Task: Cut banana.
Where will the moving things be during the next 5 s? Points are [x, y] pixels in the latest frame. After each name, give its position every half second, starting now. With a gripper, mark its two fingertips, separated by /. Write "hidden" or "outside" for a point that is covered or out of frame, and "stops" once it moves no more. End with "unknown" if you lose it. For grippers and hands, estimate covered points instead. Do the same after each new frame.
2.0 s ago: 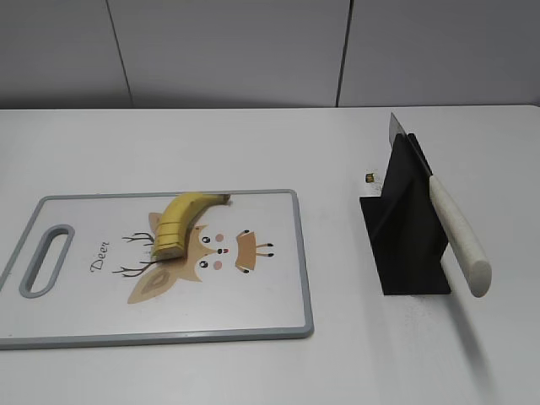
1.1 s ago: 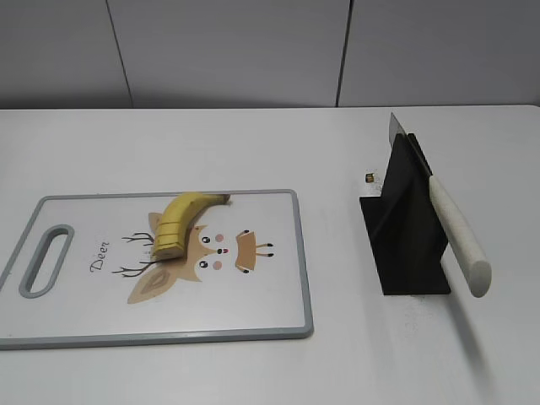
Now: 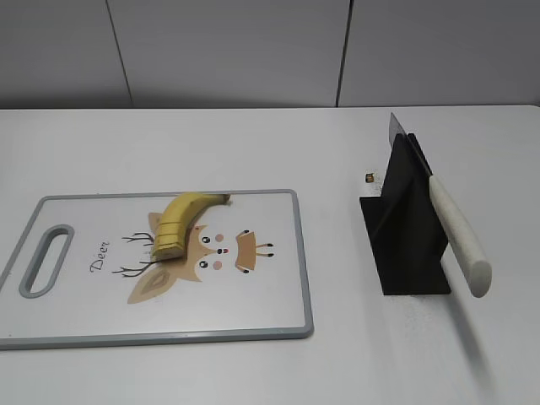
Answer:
white-handled kitchen knife: [437, 198] [437, 198] [437, 198] [437, 198] [437, 198] [437, 198] [439, 198] [452, 180] [452, 132] [408, 52] [323, 76]
robot's right gripper: outside outside outside [466, 244]/[531, 232] [434, 266]/[483, 260] [426, 267]/[461, 267] [441, 269]/[459, 269] [456, 242]/[475, 243] [483, 199]/[502, 201] [438, 114]/[455, 111] [380, 120]/[389, 112]

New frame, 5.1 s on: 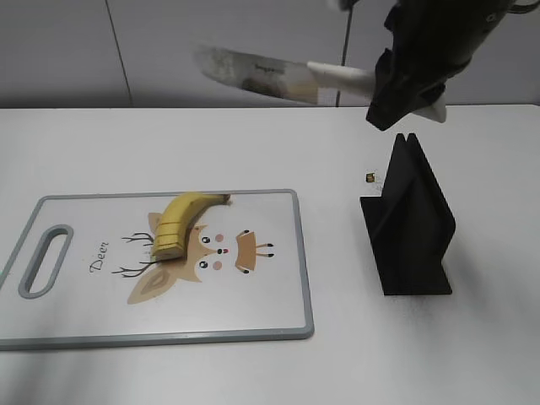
white-handled kitchen knife: [309, 82] [221, 138] [192, 152] [188, 154] [187, 151] [191, 169] [194, 191] [196, 196] [198, 205] [200, 216] [196, 208]
robot's left gripper: outside [14, 72]/[18, 118] [70, 111]/[68, 147] [101, 139]/[95, 174] [96, 157]/[96, 157] [106, 181]/[106, 181] [116, 202]/[116, 202] [120, 204]/[120, 204] [128, 226]/[128, 226] [130, 228]/[130, 229] [121, 215]/[121, 215]
robot's right gripper: [372, 124]/[379, 115] [319, 151]/[318, 141] [289, 164]/[288, 155] [285, 166]/[283, 157] [282, 163]/[280, 154] [289, 188]/[289, 179] [287, 200]/[287, 190] [286, 205]/[286, 196] [287, 223]/[287, 214] [289, 240]/[289, 231] [287, 227]/[287, 218]

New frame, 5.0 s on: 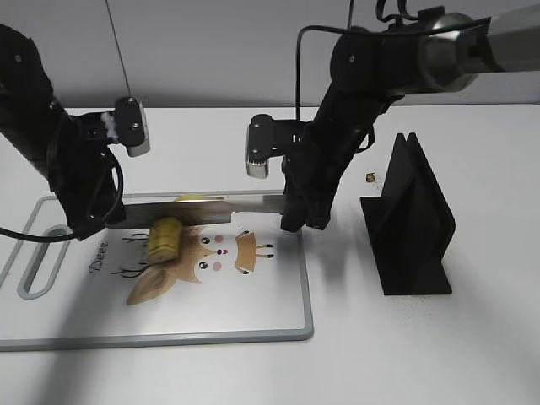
white-handled kitchen knife: [197, 211] [194, 180] [195, 142] [208, 123] [242, 94] [309, 94] [411, 104] [443, 118] [452, 127] [454, 131] [443, 150]
robot's left gripper: [122, 218]/[122, 218] [114, 187]/[114, 187] [94, 150]/[94, 151] [80, 110]/[86, 141] outside/[4, 62] outside outside outside stops
robot's right gripper: [287, 229]/[287, 220] [290, 196]/[290, 186] [300, 152]/[299, 141] [309, 152]/[308, 141] [320, 127]/[323, 116] [355, 132]/[366, 127] [428, 146]/[445, 146] [458, 173]/[476, 174] [463, 180]/[481, 181] [464, 179]/[482, 179] [455, 196]/[472, 197]

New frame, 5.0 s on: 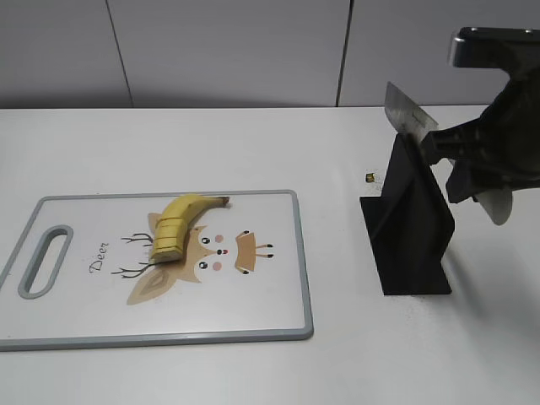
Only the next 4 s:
white-handled kitchen knife: [443, 150] [435, 176] [436, 193] stops
robot's right gripper: [455, 196]/[472, 197] [449, 227]/[466, 228] [448, 248]/[485, 250] [446, 236]/[512, 234] outside outside outside stops

